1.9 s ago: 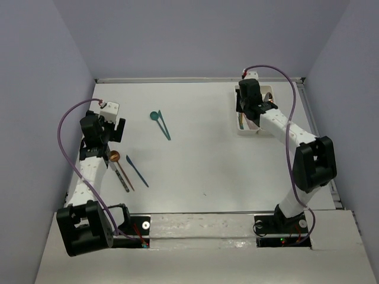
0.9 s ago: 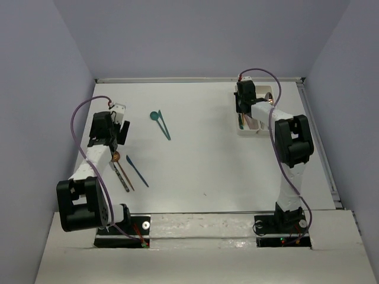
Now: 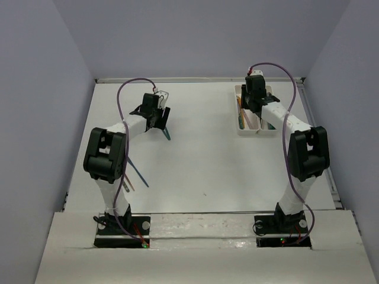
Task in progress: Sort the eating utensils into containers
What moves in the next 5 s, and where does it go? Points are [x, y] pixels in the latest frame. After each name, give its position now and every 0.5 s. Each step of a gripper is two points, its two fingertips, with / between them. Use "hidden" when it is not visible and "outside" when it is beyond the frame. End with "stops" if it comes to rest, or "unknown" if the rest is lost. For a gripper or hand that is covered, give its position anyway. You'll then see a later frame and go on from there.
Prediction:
teal plastic spoon: [159, 124] [157, 124] [153, 125] [149, 126] [141, 96] [141, 99] [142, 101] [143, 104] [226, 87] [271, 101] [268, 104]
robot's left gripper: [149, 119]/[162, 123] [152, 122]/[162, 124] [152, 122]/[155, 123] [151, 123]/[151, 123] [142, 92]/[142, 92] [142, 95]/[142, 95] [143, 97]/[143, 97] [143, 99]/[143, 99] [128, 99]/[147, 99] [125, 102]/[144, 101] [126, 102]/[146, 102]
robot's right gripper: [245, 103]/[251, 103] [246, 114]/[252, 114] [248, 116]/[253, 115] [249, 116]/[254, 116] [195, 111]/[201, 108] [148, 111]/[155, 108] [137, 111]/[141, 109] [137, 114]/[137, 114] [216, 97]/[216, 97] [264, 109]/[264, 109] [262, 113]/[263, 113]

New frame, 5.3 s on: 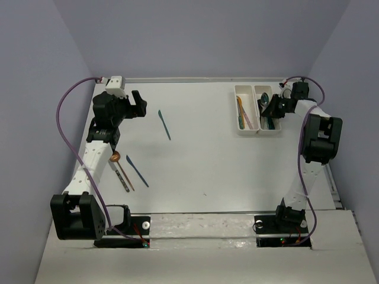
teal plastic knife: [164, 124] [164, 124] [164, 124] [164, 124] [163, 125] [162, 126] [162, 126] [163, 127] [166, 129] [176, 142] [188, 159]
robot's left gripper: [127, 102]/[146, 102] [127, 102]/[146, 102] [132, 110]/[149, 110] [117, 113]/[135, 113] [116, 116]/[133, 116] [116, 116]/[133, 115] [117, 117]/[135, 117] [118, 118]/[135, 118] [117, 118]/[135, 118] [114, 116]/[132, 116] [112, 116]/[131, 116]
robot's right gripper: [261, 114]/[263, 115] [263, 115]/[266, 116] [251, 93]/[257, 94] [166, 112]/[175, 108] [168, 129]/[174, 125] [166, 132]/[172, 128] [161, 131]/[169, 129] [157, 130]/[166, 127] [163, 132]/[164, 131] [188, 157]/[189, 157] [190, 166]/[193, 165]

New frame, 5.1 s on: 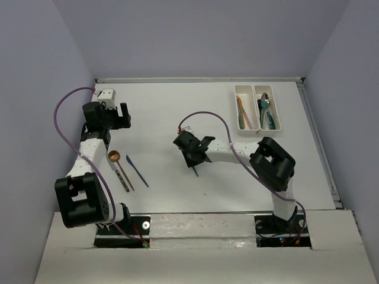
teal plastic knife: [190, 161] [210, 137] [243, 113] [248, 110] [245, 111] hidden hidden hidden hidden hidden hidden
steel knife with dark handle: [117, 172] [117, 172] [117, 172] [117, 172] [117, 172] [117, 172] [115, 174] [113, 175] [110, 176] [106, 175] [102, 169]
robot's left gripper: [112, 116]/[130, 117] [109, 117]/[127, 116] [106, 119]/[124, 120] [101, 131]/[120, 134] [107, 144]/[121, 150] [104, 163]/[119, 170] [103, 167]/[120, 173] [98, 169]/[118, 174] [96, 171]/[114, 176] [102, 171]/[109, 173] [101, 169]/[105, 170]
robot's right gripper: [192, 166]/[192, 166] [205, 151]/[205, 151] [256, 105]/[256, 105] [248, 110]/[250, 110] [245, 105]/[256, 105] [230, 120]/[241, 120] [232, 124]/[242, 123] [232, 126]/[242, 125] [235, 130]/[245, 129] [238, 130]/[248, 129] [239, 128]/[249, 127]

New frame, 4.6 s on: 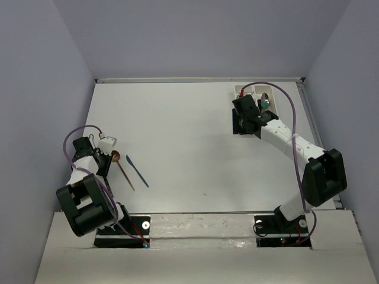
steel knife with dark handle: [105, 175] [101, 166] [101, 156] hidden hidden hidden [99, 150] [119, 117] [137, 105] stops
robot's left gripper: [101, 170]/[107, 172] [100, 166]/[104, 167] [92, 157]/[105, 160] [90, 173]/[103, 176] [95, 175]/[95, 175] [94, 170]/[94, 170] [96, 160]/[96, 160] [114, 131]/[114, 131] [134, 119]/[134, 119] stops
robot's right gripper: [238, 129]/[248, 129] [239, 128]/[249, 127] [240, 128]/[250, 127] [241, 131]/[251, 130] [241, 131]/[251, 130] [239, 131]/[249, 131] [227, 127]/[237, 127] [181, 120]/[190, 118] [147, 116]/[155, 113] [138, 117]/[144, 115] [133, 112]/[138, 111]

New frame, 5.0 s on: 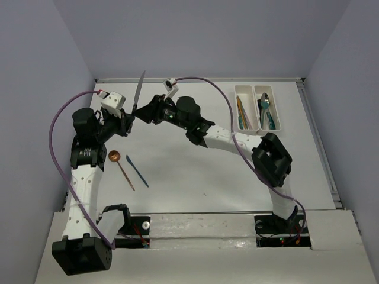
steel knife with dark handle: [136, 102] [137, 103] [175, 102] [256, 89] [252, 102] hidden hidden [245, 111] stops
copper spoon: [120, 167] [120, 167] [120, 167] [120, 167] [120, 167] [120, 167] [120, 167] [120, 167] [116, 171] [110, 169] [108, 168]
robot's left gripper: [134, 116]/[134, 116] [133, 117]/[133, 117] [120, 117]/[139, 126] [118, 127]/[137, 135] [118, 130]/[137, 138] [113, 135]/[132, 141] [109, 156]/[126, 163] [113, 166]/[129, 173] [101, 168]/[119, 175] [95, 176]/[110, 181] [101, 175]/[106, 177]
robot's right gripper: [133, 112]/[138, 111] [131, 111]/[131, 111] [176, 103]/[176, 103] [254, 93]/[254, 93] [249, 109]/[249, 109] [247, 111]/[253, 112] [215, 117]/[224, 116] [217, 136]/[225, 135] stops

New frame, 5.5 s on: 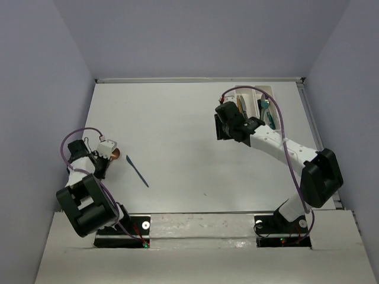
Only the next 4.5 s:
copper spoon: [107, 167] [105, 141] [124, 114] [126, 112] [127, 113] [129, 116] [218, 91] [262, 90] [263, 100] [263, 108]
robot's left gripper: [104, 173]/[104, 173] [104, 149]/[104, 149] [122, 123]/[122, 123] [125, 121]/[125, 121] [126, 123]/[126, 123] [126, 124]/[126, 124] [114, 127]/[133, 136] [111, 131]/[130, 138] stops
robot's right gripper: [220, 133]/[228, 132] [203, 134]/[211, 132] [150, 124]/[155, 119] [131, 117]/[137, 113] [122, 115]/[127, 112] [123, 114]/[123, 114] [210, 89]/[210, 89] [258, 88]/[258, 88] [263, 101]/[263, 101] [263, 108]/[266, 108]

